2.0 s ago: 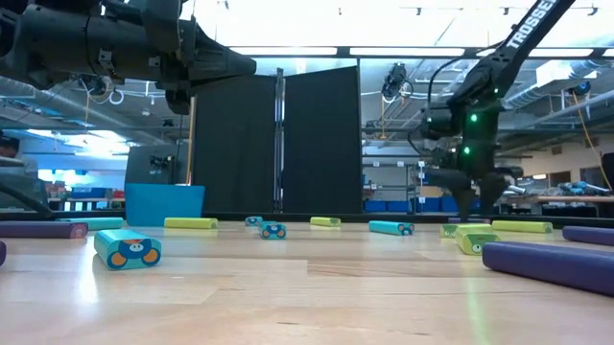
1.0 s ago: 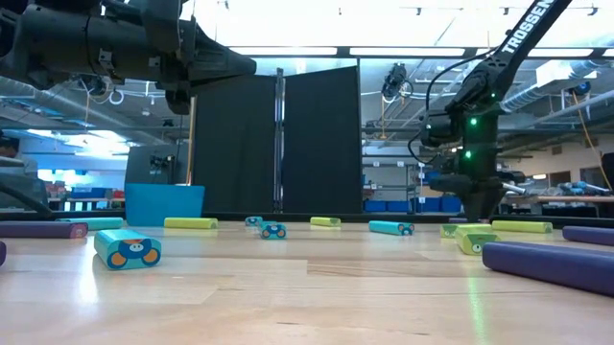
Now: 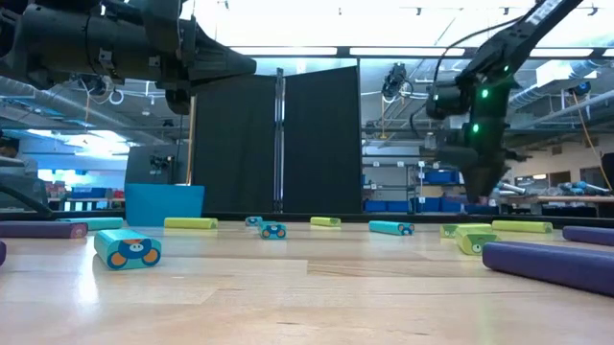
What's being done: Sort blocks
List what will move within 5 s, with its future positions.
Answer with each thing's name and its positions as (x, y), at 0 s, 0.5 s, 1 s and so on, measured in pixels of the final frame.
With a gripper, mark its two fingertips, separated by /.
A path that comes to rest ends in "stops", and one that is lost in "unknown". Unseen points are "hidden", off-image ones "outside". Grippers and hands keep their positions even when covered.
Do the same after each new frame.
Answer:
purple block: (480, 209) (493, 155) (517, 94) (580, 59) hidden hidden hidden hidden hidden hidden hidden
robot's left gripper: (256, 68)/(257, 66) (256, 64)/(256, 62) (255, 63)/(256, 61) (255, 63)/(256, 61) (255, 64)/(256, 61) (255, 64)/(256, 62) (257, 61)/(258, 59) (283, 110)/(294, 101) (289, 188)/(317, 178) (247, 191)/(281, 186) (248, 223)/(286, 219)
robot's right gripper: (471, 203)/(480, 202) (483, 153)/(489, 155) (526, 95)/(522, 103) outside/(606, 78) outside outside outside outside/(593, 42) outside outside outside

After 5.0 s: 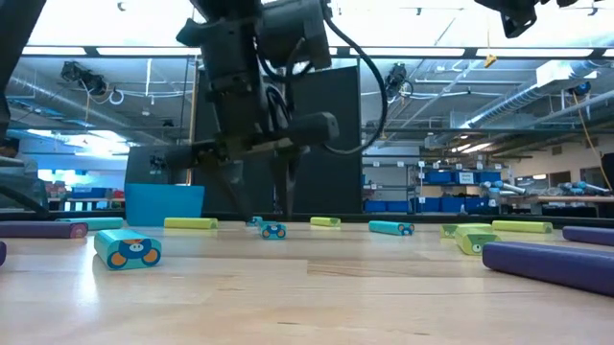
teal bear block: (272, 230) (266, 230) (254, 190) (242, 150) (216, 140) (187, 160) hidden hidden hidden hidden hidden
robot's left gripper: (248, 223)/(286, 219) (247, 241)/(282, 239) (257, 237)/(271, 237) (266, 159)/(278, 162) (199, 134)/(208, 138) (180, 160)/(194, 167) (183, 146)/(205, 155) (219, 96)/(237, 95) (216, 56)/(232, 50) (213, 45)/(229, 36) (210, 39)/(225, 28)
robot's right gripper: outside outside outside outside outside outside outside/(446, 20) (423, 120)/(415, 129) (460, 165)/(426, 167) (503, 236)/(441, 224) (510, 258)/(462, 250)

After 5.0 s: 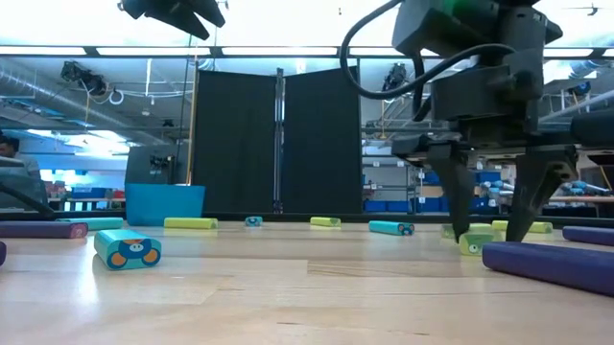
lime green block: (479, 241) (468, 239) (277, 51) (58, 6) hidden hidden hidden hidden hidden hidden hidden
robot's left gripper: (210, 39)/(225, 28) (211, 37)/(226, 27) outside outside outside outside outside (196, 7)/outside (247, 103)/(254, 98) (278, 167)/(280, 164) (240, 153)/(210, 147)
robot's right gripper: (510, 258)/(462, 250) (487, 243)/(461, 239) (282, 64)/(272, 71) outside outside outside outside (224, 75)/(230, 82) (372, 75)/(376, 81) (392, 68)/(394, 73) (391, 72)/(394, 73)

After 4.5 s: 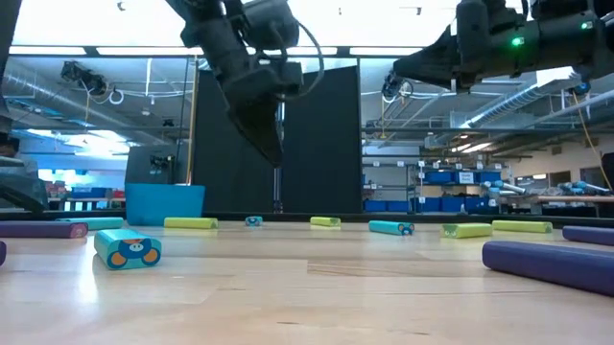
teal bear block: (127, 249) (127, 249) (127, 249) (127, 249) (171, 202) (216, 154) (261, 106) (224, 133) (194, 161) hidden hidden
robot's left gripper: (278, 167)/(280, 164) (240, 153)/(210, 147) (185, 205)/(130, 206) (156, 244)/(84, 256) (145, 260)/(100, 270) (204, 233)/(182, 240) (269, 110)/(267, 112) (217, 143)/(222, 145) (179, 173)/(185, 175) (178, 172)/(191, 179) (195, 157)/(198, 157)

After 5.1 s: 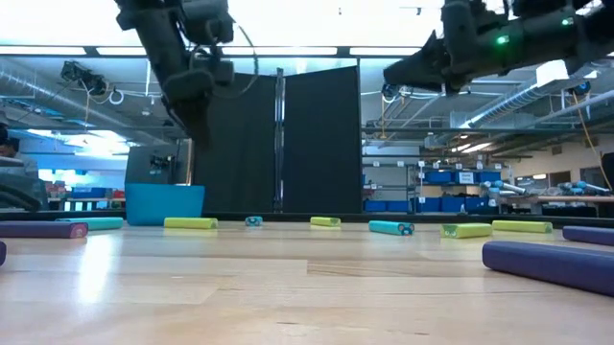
purple block: (556, 266) (556, 266) (556, 266) (556, 266) (556, 266) (556, 266) (555, 267) (525, 192) hidden hidden hidden
robot's left gripper: (206, 151)/(209, 151) (255, 114)/(256, 107) (240, 77)/(237, 62) (214, 51)/(207, 35) (208, 44)/(199, 29) (204, 44)/(195, 29) (204, 42)/(195, 28) (204, 42)/(195, 28) (213, 31)/(206, 16) (245, 71)/(240, 58) (233, 84)/(226, 72)
robot's right gripper: (382, 76)/(384, 81) (411, 86)/(408, 98) (411, 103)/(408, 134) (418, 109)/(431, 128) (482, 192)/(515, 200) (524, 261)/(575, 256) (572, 307)/(597, 297) (531, 253)/(544, 245) (572, 1)/(572, 16) outside outside

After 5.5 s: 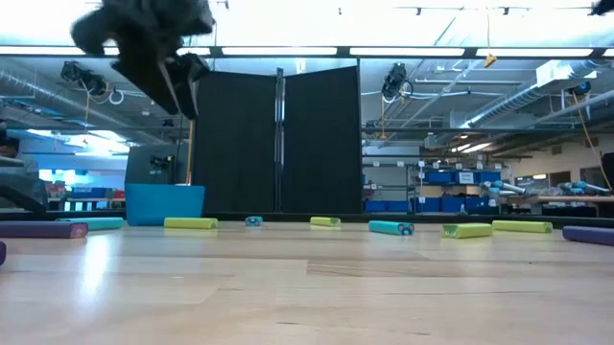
lime green block: (191, 223) (191, 223) (191, 223) (194, 220) (207, 205) (185, 90) hidden hidden hidden hidden hidden
robot's left gripper: (195, 121)/(177, 117) (206, 192)/(192, 198) (203, 219)/(188, 223) (204, 230)/(191, 233) (207, 224)/(200, 226) (237, 90)/(228, 87) outside outside outside (23, 66)/outside (142, 18)/outside
robot's right gripper: outside/(601, 18) outside/(518, 8) outside/(515, 3) outside/(515, 2) outside/(515, 3) outside/(505, 2) outside/(485, 9) outside/(483, 8) outside/(476, 10) (394, 57)/(414, 67) (375, 163)/(398, 167)

